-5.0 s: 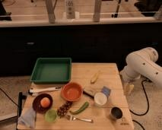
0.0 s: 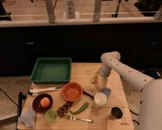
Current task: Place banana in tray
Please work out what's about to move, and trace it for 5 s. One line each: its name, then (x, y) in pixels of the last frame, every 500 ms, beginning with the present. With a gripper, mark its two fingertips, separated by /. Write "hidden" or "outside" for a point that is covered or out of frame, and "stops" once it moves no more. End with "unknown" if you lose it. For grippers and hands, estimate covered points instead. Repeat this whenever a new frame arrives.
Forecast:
yellow banana: (95, 77) (95, 78) (95, 78) (94, 79) (94, 79) (92, 80) (92, 80) (93, 79) (93, 79) (93, 80) (93, 81)
blue sponge: (105, 94) (106, 93) (107, 92) (107, 92) stops
robot's right gripper: (103, 89)/(96, 76) (102, 88)/(97, 78) (100, 85)/(99, 82) (99, 83)/(99, 82) (96, 81)/(95, 79) (90, 78)/(89, 77) (94, 83)/(89, 75) (97, 85)/(89, 74) (100, 87)/(91, 76) (100, 87)/(91, 78) (96, 85)/(93, 82)

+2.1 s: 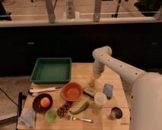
yellow banana: (94, 79) (92, 80) (92, 80) (93, 79) (93, 79) (93, 80) (93, 81) (94, 81) (93, 79) (90, 76) (85, 75)
robot's right gripper: (95, 80)/(95, 79) (90, 79)/(89, 76) (95, 84)/(89, 74) (98, 85)/(89, 74) (101, 87)/(91, 76) (99, 87)/(91, 79) (95, 85)/(93, 82) (94, 82)/(94, 82) (95, 79)/(95, 79) (90, 76)/(90, 76) (85, 76)/(84, 75)

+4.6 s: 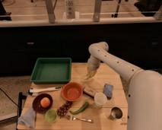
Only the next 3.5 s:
yellow banana: (90, 75) (84, 75) (78, 75) (74, 75) (70, 75) (66, 74) (62, 74) (60, 74)
robot's right gripper: (90, 76)/(89, 75) (82, 76)/(82, 75) (78, 75)/(78, 75) (72, 74)/(71, 73) (67, 74)/(66, 73) (62, 73)/(62, 73) (60, 73)/(59, 73) (59, 74)/(58, 73)

